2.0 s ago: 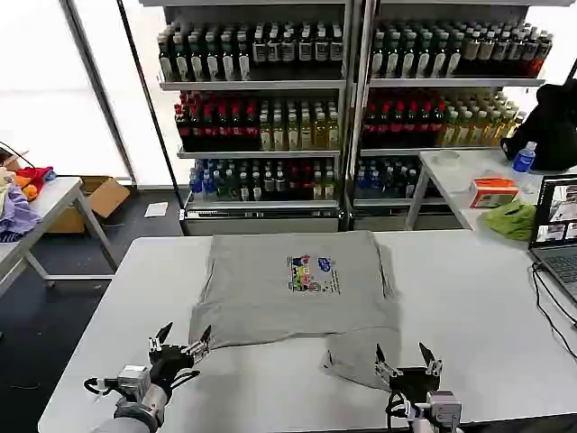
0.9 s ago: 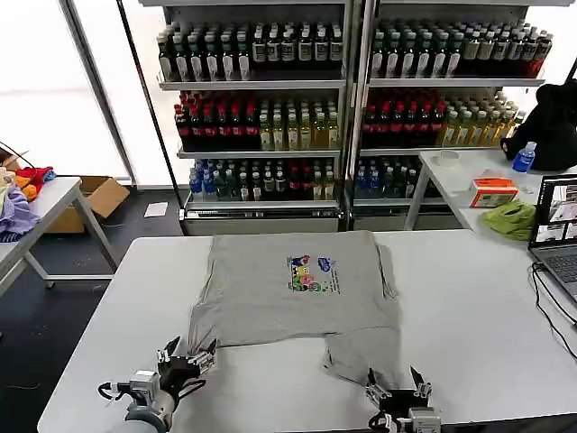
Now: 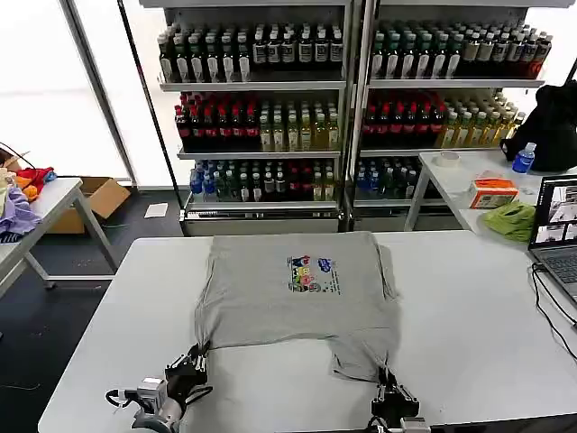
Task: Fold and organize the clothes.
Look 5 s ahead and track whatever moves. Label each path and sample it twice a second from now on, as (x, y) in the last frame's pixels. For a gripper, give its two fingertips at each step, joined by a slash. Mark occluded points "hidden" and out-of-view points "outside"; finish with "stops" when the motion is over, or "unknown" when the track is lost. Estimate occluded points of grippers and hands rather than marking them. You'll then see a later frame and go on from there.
gray printed T-shirt: (299, 293) (299, 284) (298, 274) (296, 267) stops
robot's left gripper: (209, 344)/(209, 344) (205, 320)/(206, 320) (201, 291)/(201, 291) (206, 270)/(206, 270) (217, 262)/(217, 262) (219, 260)/(219, 260) (205, 263)/(231, 263) (198, 266)/(225, 266) (189, 270)/(218, 271) (193, 284)/(222, 286) (191, 280)/(219, 281)
robot's right gripper: (381, 369)/(381, 369) (389, 323)/(389, 323) (391, 281)/(391, 281) (381, 257)/(381, 257) (373, 243)/(373, 243) (365, 243)/(365, 243) (350, 240)/(374, 235) (358, 239)/(386, 236) (371, 240)/(401, 239) (384, 269)/(415, 269) (383, 283)/(414, 283)

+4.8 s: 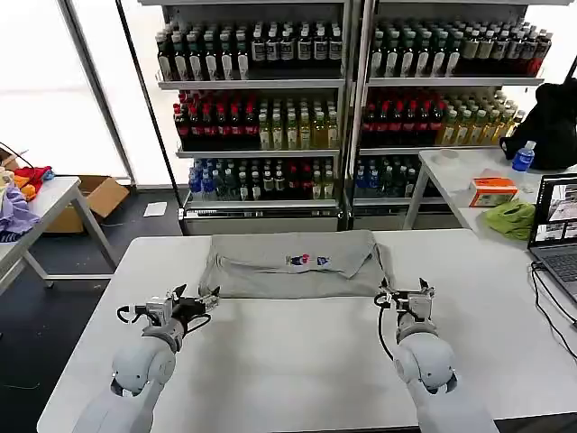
gray printed T-shirt: (296, 265) (296, 265) (296, 265) (299, 266) (299, 270) (294, 275) (301, 305) (305, 329) stops
robot's left gripper: (191, 282)/(220, 284) (191, 278)/(218, 279) (206, 286)/(206, 286) (212, 296)/(212, 296) (209, 294)/(209, 294) (195, 298)/(195, 298) (192, 344)/(192, 344) (178, 371)/(212, 378) (180, 370)/(215, 377) (183, 321)/(218, 327) (199, 279)/(229, 286)
robot's right gripper: (386, 280)/(417, 279) (379, 282)/(409, 281) (387, 288)/(400, 288) (394, 297)/(394, 297) (393, 292)/(393, 292) (400, 300)/(400, 300) (419, 349)/(419, 349) (405, 371)/(443, 370) (417, 365)/(457, 365) (423, 302)/(462, 302) (394, 254)/(427, 249)

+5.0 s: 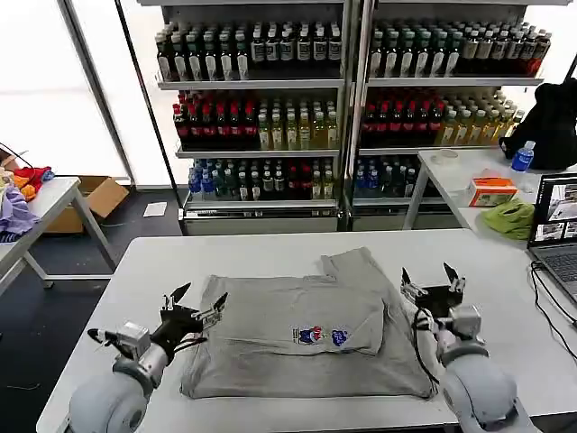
gray printed T-shirt: (306, 332) (306, 332) (306, 332) (306, 332) (306, 332) (306, 332) (303, 330) (300, 327) (299, 328) (298, 338) (300, 350)
robot's left gripper: (199, 279)/(229, 286) (212, 264)/(239, 269) (217, 263)/(243, 267) (204, 267)/(230, 270) (202, 275)/(228, 278) (218, 285)/(218, 285) (219, 284)/(219, 284) (215, 274)/(215, 274) (213, 269)/(213, 269) (215, 298)/(215, 298) (215, 318)/(215, 318)
robot's right gripper: (394, 254)/(427, 249) (371, 242)/(399, 237) (362, 239)/(388, 235) (355, 242)/(380, 239) (351, 251)/(375, 248) (361, 256)/(361, 256) (361, 261)/(361, 261) (365, 248)/(365, 248) (370, 240)/(370, 240) (387, 277)/(387, 277) (399, 319)/(399, 319)

